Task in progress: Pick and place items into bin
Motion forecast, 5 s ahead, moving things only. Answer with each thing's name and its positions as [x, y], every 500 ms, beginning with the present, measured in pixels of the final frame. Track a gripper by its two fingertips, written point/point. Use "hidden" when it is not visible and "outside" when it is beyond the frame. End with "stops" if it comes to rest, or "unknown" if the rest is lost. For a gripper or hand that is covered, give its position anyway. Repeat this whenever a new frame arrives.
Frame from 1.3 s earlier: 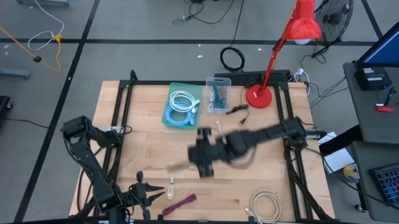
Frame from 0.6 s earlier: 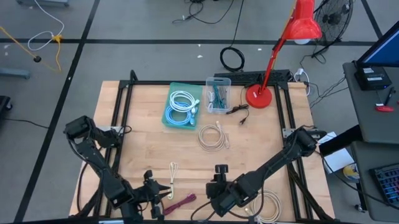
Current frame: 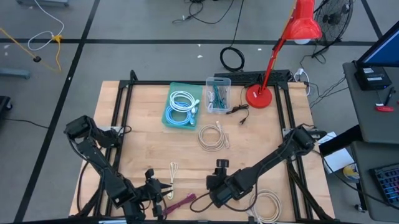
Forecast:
beige coiled cable: [213, 138] [213, 138] [213, 138] [213, 138] [213, 138] [214, 138] [214, 139] [215, 134] [193, 113] [182, 107] [181, 111]
robot's left gripper: [172, 187]/[173, 191] [172, 187]/[173, 191] [171, 188]/[172, 192] [171, 189]/[172, 192] [171, 188]/[172, 192] [171, 188]/[172, 192] [171, 188]/[172, 192] [172, 190]/[173, 194] [173, 193]/[173, 197] [179, 180]/[180, 184] [177, 174]/[178, 178]
robot's right gripper: [213, 181]/[213, 174] [206, 160]/[207, 154] [204, 148]/[204, 141] [207, 144]/[208, 137] [211, 151]/[212, 144] [214, 157]/[214, 150] [219, 156]/[220, 150] [214, 148]/[214, 148] [191, 123]/[191, 123] [172, 116]/[172, 115] [178, 119]/[178, 119]

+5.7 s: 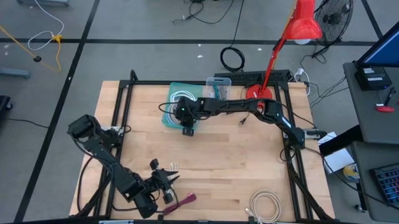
robot's left gripper: [179, 172]/[180, 176] [178, 172]/[180, 176] [175, 176]/[177, 180] [167, 175]/[169, 178] [174, 176]/[176, 179] [185, 185]/[185, 189] [172, 177]/[174, 180] [162, 179]/[164, 182] [177, 187]/[179, 190] [182, 188]/[184, 190] [197, 207]/[199, 210]
robot's right gripper: [182, 124]/[182, 121] [178, 117]/[179, 110] [182, 122]/[182, 114] [197, 171]/[197, 162] [216, 182]/[216, 173] [218, 179]/[218, 170] [219, 181]/[220, 173] stops

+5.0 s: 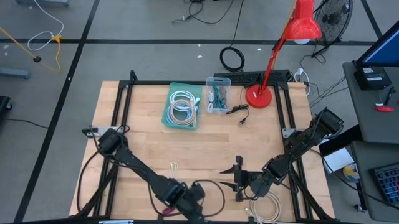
white bundled cable: [171, 180] [171, 180] [171, 180] [171, 180] [171, 180] [171, 180] [171, 180] [171, 180] [171, 179] [184, 153] [200, 122]
robot's left gripper: [197, 207]/[199, 210] [188, 206]/[188, 206] [138, 185]/[138, 185] [157, 194]/[157, 194] [172, 184]/[172, 184] [170, 180]/[176, 186] [167, 177]/[174, 185] [165, 172]/[172, 180] [168, 176]/[172, 180] [182, 159]/[182, 159] [214, 108]/[214, 108]
robot's right gripper: [220, 182]/[220, 173] [220, 182]/[220, 173] [220, 182]/[220, 173] [219, 181]/[220, 173] [219, 181]/[220, 173] [220, 181]/[220, 172] [220, 180]/[220, 172] [220, 180]/[220, 172] [220, 180]/[220, 172] [220, 180]/[220, 172] [222, 173]/[224, 166]

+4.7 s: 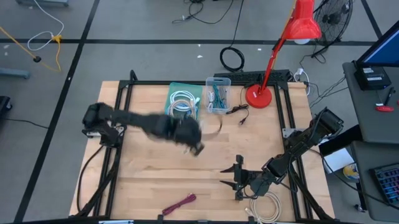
white bundled cable: [192, 137] [206, 112] [219, 88] [213, 92] [211, 94] stops
robot's left gripper: [195, 137]/[195, 137] [220, 99]/[220, 99] [219, 87]/[219, 87] [211, 90]/[211, 90] [208, 92]/[208, 92] [207, 91]/[211, 92] [210, 93]/[214, 94] [205, 131]/[208, 136] [191, 173]/[193, 181] [177, 197]/[178, 205] [175, 199]/[176, 207]
robot's right gripper: [220, 181]/[220, 172] [224, 164]/[227, 158] stops

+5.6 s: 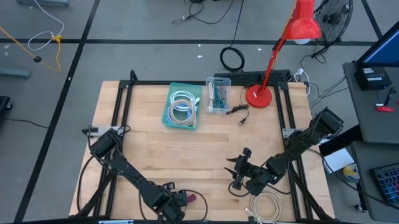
maroon bundled cable: [180, 204] [197, 185] [219, 108] [228, 95] [213, 91] [212, 95] [215, 96] stops
robot's left gripper: [177, 203]/[178, 211] [194, 184]/[194, 185] [219, 113]/[219, 114] [227, 96]/[228, 96] [213, 92]/[214, 92] [211, 96]/[212, 96] [212, 94]/[216, 94] [222, 95]/[224, 97] [212, 158]/[212, 164] [195, 189]/[195, 196] [187, 176]/[188, 183]
robot's right gripper: [224, 167]/[227, 160] [224, 167]/[226, 160] [224, 167]/[226, 160] [224, 166]/[226, 159] [224, 166]/[226, 159] [223, 167]/[225, 160] [223, 167]/[225, 160] [223, 167]/[225, 160] [217, 171]/[219, 163] [228, 189]/[227, 181] [249, 204]/[251, 196]

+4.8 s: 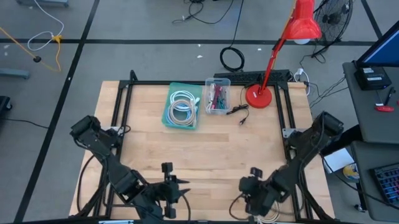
off-white coiled cable: [265, 207] [265, 207] [265, 207] [252, 190] [240, 173] [227, 153] [213, 120] [199, 97] [192, 120] [211, 154] [223, 166]
robot's left gripper: [191, 183]/[191, 190] [186, 175]/[187, 181] [189, 166]/[190, 172] [190, 165]/[190, 171] [178, 175]/[178, 180] [169, 185]/[170, 191] [167, 192]/[168, 198] [167, 195]/[169, 201] [167, 192]/[169, 198] [159, 160]/[163, 162] [182, 144]/[185, 147]
robot's right gripper: [240, 196]/[241, 188] [253, 221]/[256, 213] [258, 221]/[262, 214] [261, 215]/[264, 211] [248, 194]/[249, 193] [222, 160]/[222, 159] [198, 117]/[199, 116] [192, 102]/[193, 101] [194, 135]/[193, 133] [218, 172]/[217, 171] [231, 176]/[230, 175]

